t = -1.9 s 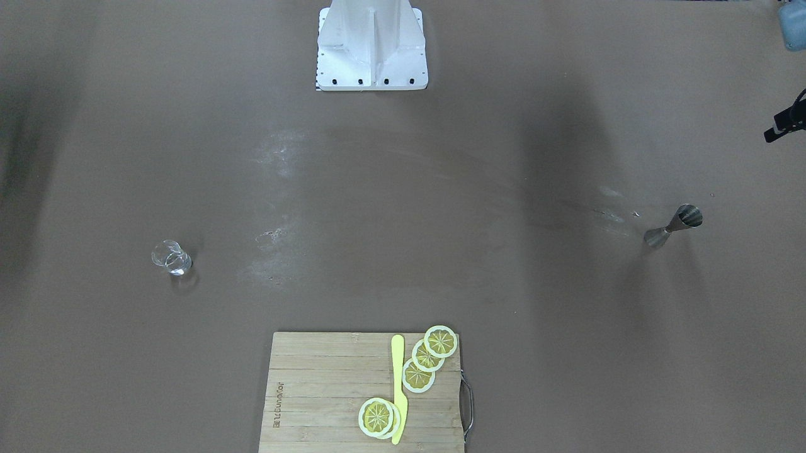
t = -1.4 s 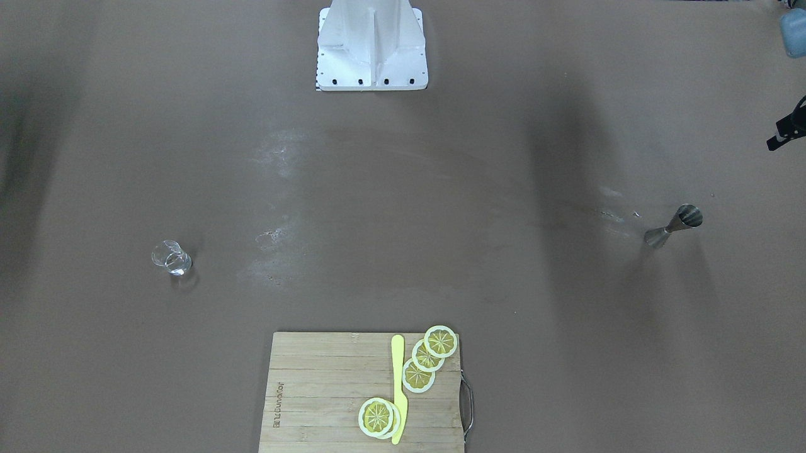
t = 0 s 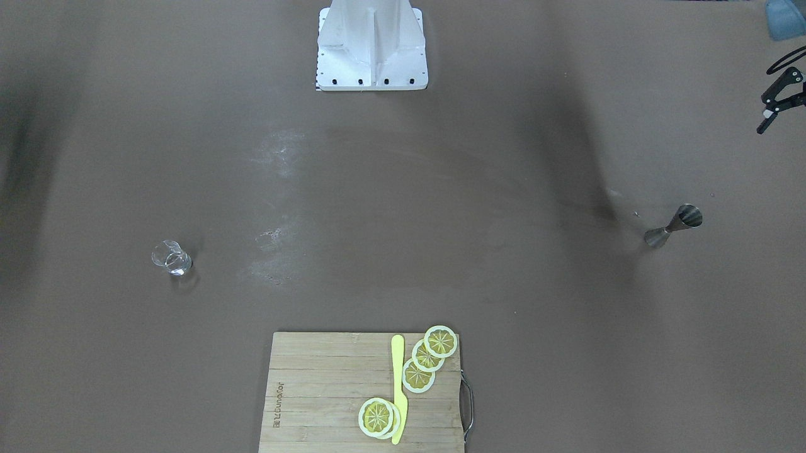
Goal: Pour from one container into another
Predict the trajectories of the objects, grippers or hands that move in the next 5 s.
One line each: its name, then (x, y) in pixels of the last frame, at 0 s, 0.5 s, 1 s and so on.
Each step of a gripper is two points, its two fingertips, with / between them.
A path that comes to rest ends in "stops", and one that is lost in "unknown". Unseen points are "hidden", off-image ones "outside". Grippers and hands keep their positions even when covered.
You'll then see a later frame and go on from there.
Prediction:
robot's left gripper: outside/(762, 135) (791, 156)/(737, 135) (762, 160)/(709, 143) (747, 155)/(695, 138) (729, 150)/(679, 135) (729, 148)/(679, 135) (704, 151)/(657, 140) (688, 154)/(644, 148) (689, 158)/(646, 155) (696, 161)/(652, 161) (701, 170)/(661, 175)
robot's right gripper: outside outside outside (59, 226)/(12, 259) (78, 220)/(35, 258) (93, 212)/(55, 253) (102, 201)/(70, 245) (112, 198)/(83, 242) (131, 193)/(108, 238) (133, 207)/(114, 251) (141, 229)/(121, 271)

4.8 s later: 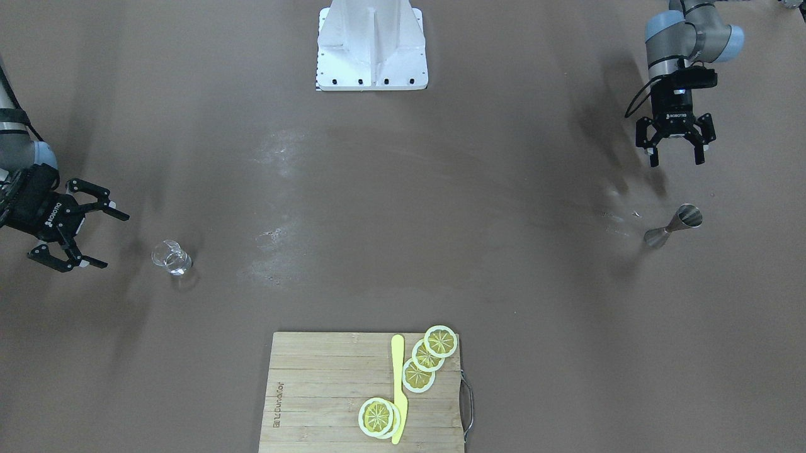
clear glass measuring cup: (173, 258) (173, 258) (173, 258) (173, 258) (173, 258) (173, 258) (173, 258) (172, 258) (159, 256) (147, 255) (141, 250)
steel double-cone jigger: (673, 226) (673, 226) (673, 226) (673, 226) (673, 226) (673, 226) (673, 226) (672, 226) (665, 226) (658, 226) (639, 224)
robot's left gripper: (699, 167)/(657, 171) (710, 171)/(671, 177) (704, 173)/(665, 179) (693, 183)/(655, 191) (699, 200)/(661, 212) (692, 208)/(655, 221) (693, 220)/(659, 233) (690, 230)/(666, 240) (684, 236)/(676, 240) (680, 236)/(671, 240) (651, 239)/(641, 242)
robot's right gripper: (137, 226)/(117, 268) (153, 233)/(134, 274) (167, 237)/(150, 278) (176, 244)/(159, 284) (184, 247)/(170, 284) (189, 249)/(176, 281) (192, 251)/(181, 280) (194, 254)/(185, 277) (192, 253)/(183, 275) (177, 252)/(167, 276) (164, 251)/(153, 276)

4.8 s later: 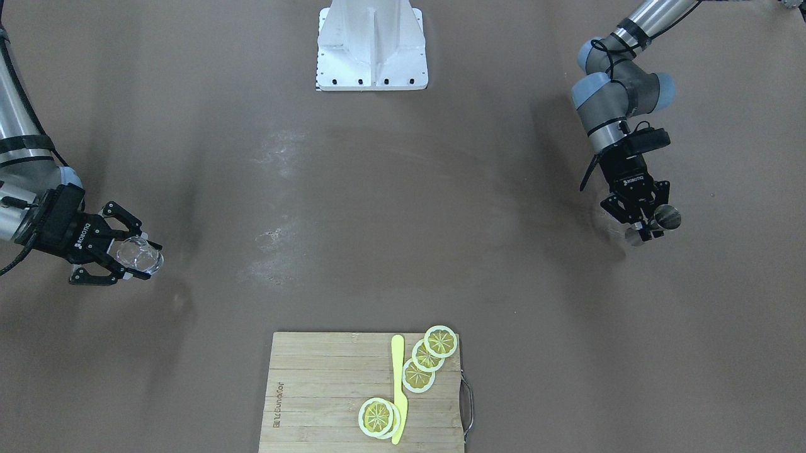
clear glass measuring cup: (139, 254) (146, 239) (153, 224) (161, 210) (163, 207) (166, 204) (171, 203) (177, 202) (188, 201) (214, 198) (228, 176)
steel double-cone jigger: (654, 225) (606, 222) (558, 219) (510, 215) (459, 212) (407, 210) (377, 204) (355, 198) (336, 193) (329, 188) (322, 182)
robot's left gripper: (661, 238)/(652, 241) (626, 238)/(615, 239) (581, 235)/(569, 235) (519, 236)/(508, 234) (446, 234)/(435, 230) (401, 232)/(390, 227) (374, 223)/(364, 217) (352, 216)/(343, 209) (337, 215)/(328, 208) (329, 210)/(321, 203) (314, 199)/(306, 191)
robot's right gripper: (167, 251)/(157, 275) (150, 257)/(138, 283) (161, 240)/(148, 269) (190, 207)/(182, 237) (203, 197)/(199, 227) (196, 200)/(192, 230) (190, 212)/(185, 243) (198, 210)/(192, 243) (216, 200)/(210, 235) (243, 198)/(236, 231) (260, 185)/(254, 215)

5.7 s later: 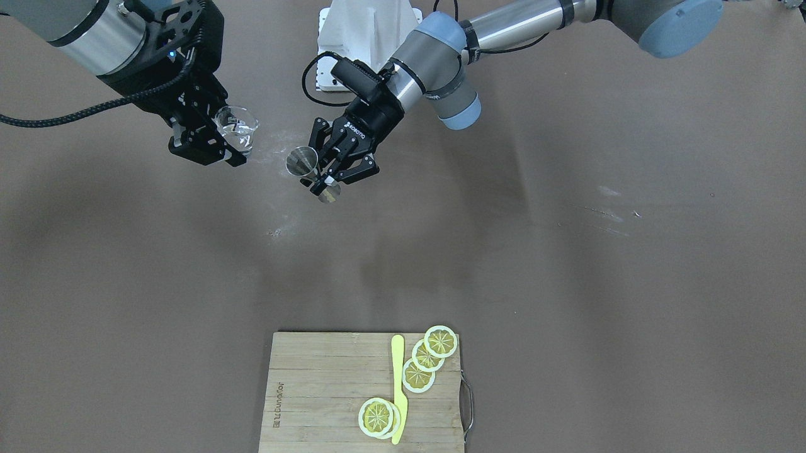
clear glass measuring cup: (236, 131) (232, 137) (243, 143) (254, 145) (262, 144) (270, 142) (270, 136) (271, 140) stops
robot's right gripper: (249, 139)/(248, 166) (241, 144)/(240, 171) (255, 152)/(255, 180) (251, 156)/(250, 185) (259, 154)/(259, 182) (265, 148)/(265, 176) (265, 142)/(265, 170) (262, 141)/(262, 169) (266, 147)/(266, 176) (269, 150)/(269, 179) (275, 144)/(276, 172)

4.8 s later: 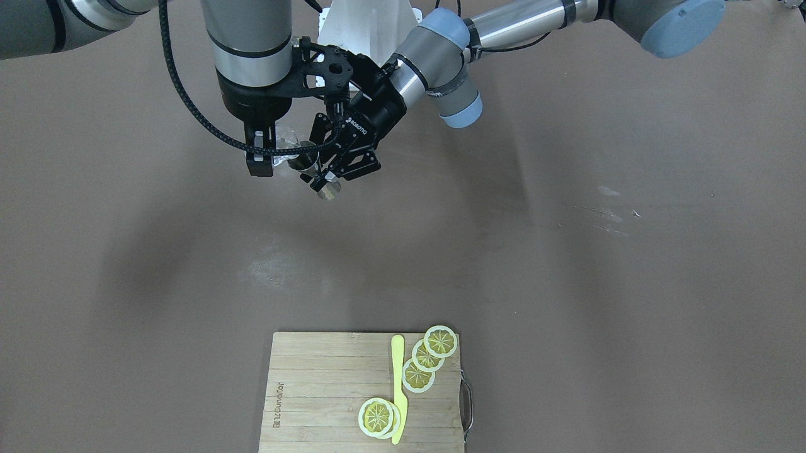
clear glass measuring cup: (276, 146) (274, 140) (272, 134) (271, 129) (272, 128) (273, 128) (274, 128) (275, 129) (276, 136) (277, 143) (278, 150)
robot's right gripper: (273, 147)/(273, 175) (275, 141)/(276, 169) (270, 136)/(271, 164) (269, 130)/(270, 159) (268, 129)/(269, 157) (267, 128)/(268, 157) (266, 129)/(267, 158) (272, 128)/(273, 157) (272, 131)/(274, 161) (273, 138)/(274, 168) (274, 144)/(276, 174)

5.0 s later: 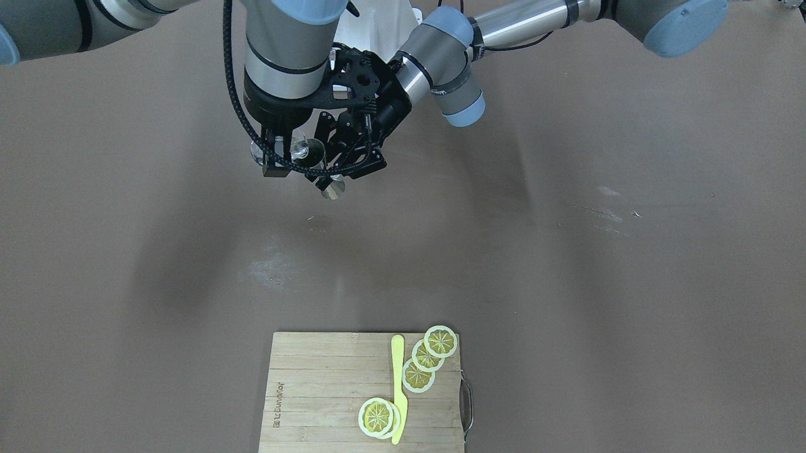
clear glass measuring cup: (278, 150) (279, 151) (281, 149) (284, 145) (245, 161) (203, 178) (177, 198) (169, 219) (150, 230) (132, 241) (120, 249)
steel double-cone jigger: (319, 169) (319, 169) (319, 169) (319, 169) (353, 173) (389, 177) (455, 181) (552, 183) (592, 190) (632, 198) (660, 203)
robot's left gripper: (317, 190)/(308, 182) (316, 189)/(308, 182) (316, 189)/(308, 182) (317, 190)/(308, 182) (324, 189)/(315, 182) (364, 195)/(355, 188) (450, 203)/(440, 197) (545, 204)/(535, 199) (607, 213)/(596, 209) (639, 219)/(628, 215) (657, 218)/(647, 215)
robot's right gripper: (274, 144)/(276, 174) (274, 146)/(276, 176) (273, 146)/(276, 176) (279, 147)/(284, 176) (245, 160)/(248, 189) (199, 184)/(199, 213) (186, 205)/(186, 233) (184, 223)/(182, 249) (177, 234)/(172, 259) (159, 243)/(152, 267) (144, 252)/(133, 275)

